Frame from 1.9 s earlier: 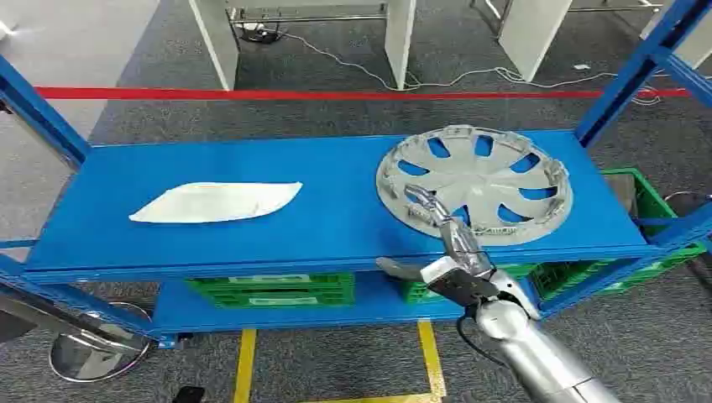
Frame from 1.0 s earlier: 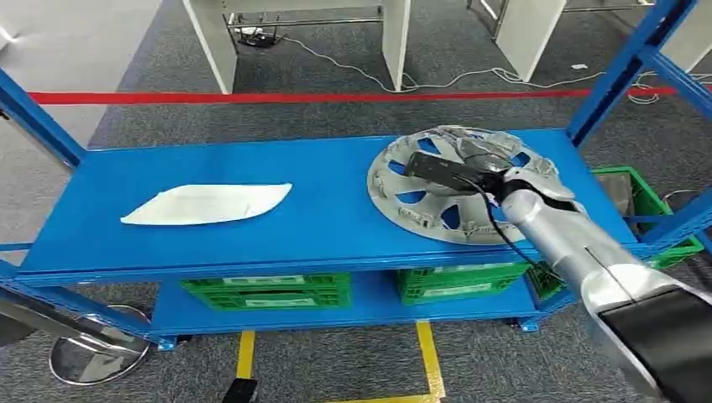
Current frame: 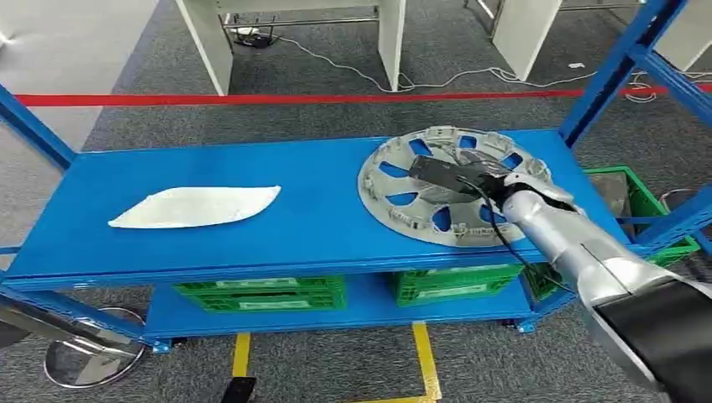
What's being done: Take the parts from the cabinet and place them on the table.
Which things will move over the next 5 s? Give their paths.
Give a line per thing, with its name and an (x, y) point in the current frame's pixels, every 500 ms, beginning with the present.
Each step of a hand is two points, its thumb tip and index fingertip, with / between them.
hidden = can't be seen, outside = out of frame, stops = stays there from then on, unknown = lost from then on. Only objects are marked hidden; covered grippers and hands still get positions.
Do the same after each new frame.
silver plastic hubcap: (456, 186) (469, 188) (449, 185) (447, 184) (454, 184) (466, 181) (473, 178) (478, 178) (441, 177) (392, 185) (371, 182)
right robot hand: (436, 180)/(447, 145) (386, 199)/(401, 150) (392, 219)/(401, 169) (394, 221)/(399, 173) (408, 228)/(410, 180) (432, 234)/(430, 193) (441, 230)/(437, 200) (442, 228)/(438, 202) (418, 223)/(408, 198) (404, 227)/(388, 204) (414, 232)/(395, 207)

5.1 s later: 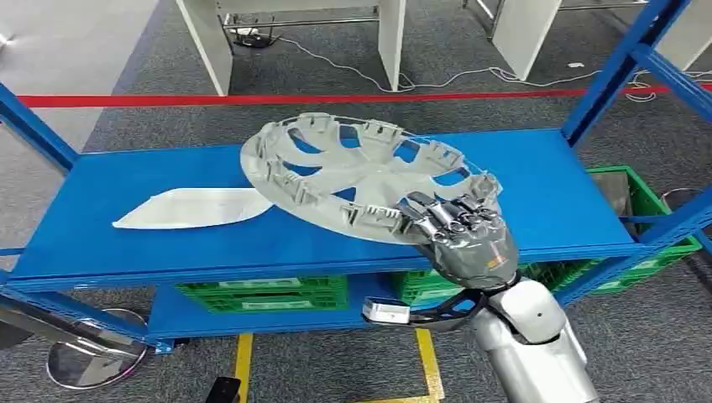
silver plastic hubcap: (370, 179) (406, 154) (436, 147) (421, 151) (408, 174) (399, 223) (389, 273) (401, 301) (432, 298) (423, 296) (436, 301)
right robot hand: (417, 232)/(398, 206) (456, 228)/(448, 196) (469, 234)/(465, 198) (465, 239)/(455, 204) (459, 241)/(448, 209) (451, 237)/(448, 212) (444, 234)/(447, 214) (440, 231)/(448, 215) (442, 230)/(450, 214) (444, 230)/(453, 215) (451, 230)/(464, 214)

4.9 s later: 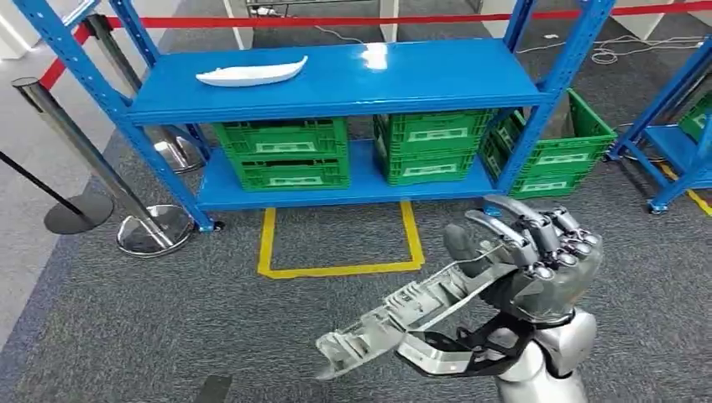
silver plastic hubcap: (436, 301) (436, 303) (436, 303) (456, 301) (438, 301) (471, 296) (444, 298) (447, 294) (462, 291) (467, 287) (465, 283)
right robot hand: (452, 229)/(465, 214) (447, 230)/(462, 213) (448, 226)/(464, 210) (447, 227)/(461, 210) (458, 227)/(475, 210) (465, 225)/(484, 208) (477, 223)/(499, 209) (481, 221)/(504, 205) (484, 219)/(506, 202) (485, 216)/(505, 199) (492, 214)/(511, 196)

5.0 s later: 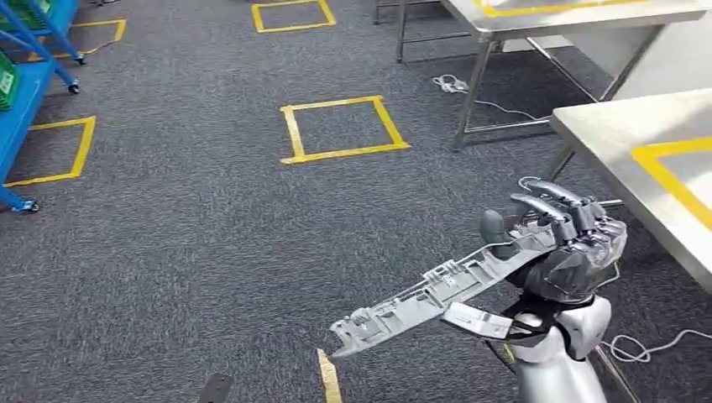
silver plastic hubcap: (465, 283) (492, 278) (458, 285) (466, 287) (487, 281) (508, 269) (503, 258) (555, 219) (543, 206) (581, 203) (596, 205)
right robot hand: (492, 214)/(511, 196) (489, 212)/(508, 194) (496, 212)/(516, 194) (495, 214)/(515, 197) (494, 215)/(516, 199) (498, 212)/(519, 196) (514, 194)/(533, 177) (570, 144)/(594, 121) (601, 121)/(627, 94) (614, 111)/(639, 83) (620, 111)/(646, 83)

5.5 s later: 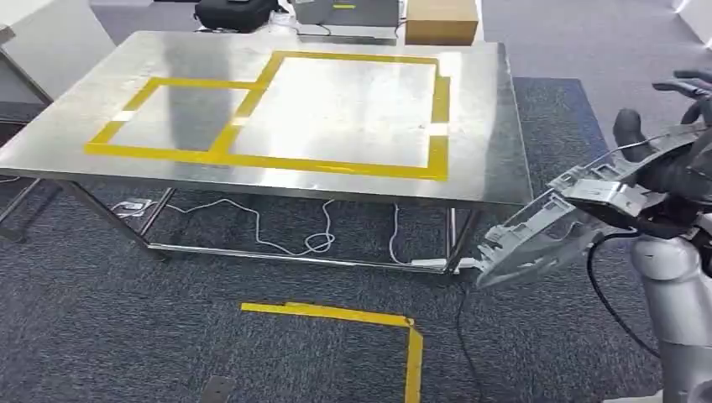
silver plastic hubcap: (592, 207) (545, 207) (592, 209) (550, 203) (583, 203) (601, 201) (596, 197) (592, 193) (596, 187) (607, 184) (613, 183)
right robot hand: (626, 112)/(653, 86) (625, 118)/(650, 92) (624, 120)/(649, 95) (627, 124)/(649, 97) (626, 118)/(649, 91) (628, 114)/(651, 88) (636, 114)/(657, 87) (643, 114)/(664, 87) (644, 108)/(663, 81) (654, 106)/(672, 79) (660, 108)/(676, 82)

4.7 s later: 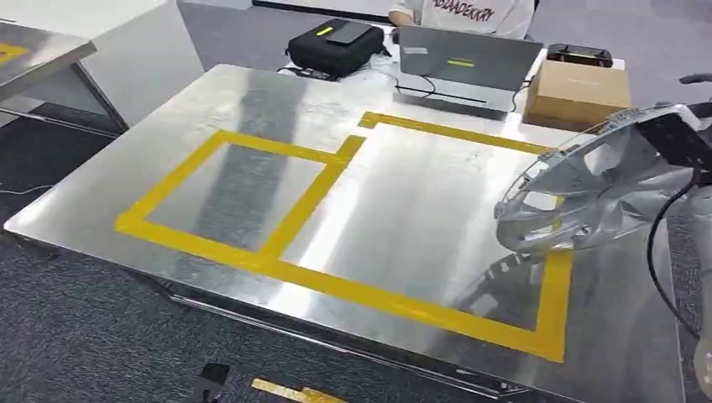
silver plastic hubcap: (612, 184) (615, 183) (619, 183) (616, 197) (619, 229) (615, 228) (619, 231) (604, 233) (514, 236) (481, 232) (498, 234)
right robot hand: (662, 107)/(680, 80) (659, 109)/(675, 83) (656, 110)/(671, 82) (632, 118)/(642, 91) (604, 140)/(611, 117) (596, 139)/(596, 120) (599, 143)/(595, 123) (580, 146)/(576, 113) (499, 150)/(506, 90) (466, 138)/(483, 84) (462, 114)/(487, 46)
left robot hand: outside outside outside outside outside outside outside outside (236, 340)/(191, 348) (215, 332)/(189, 348) (205, 336)/(181, 347)

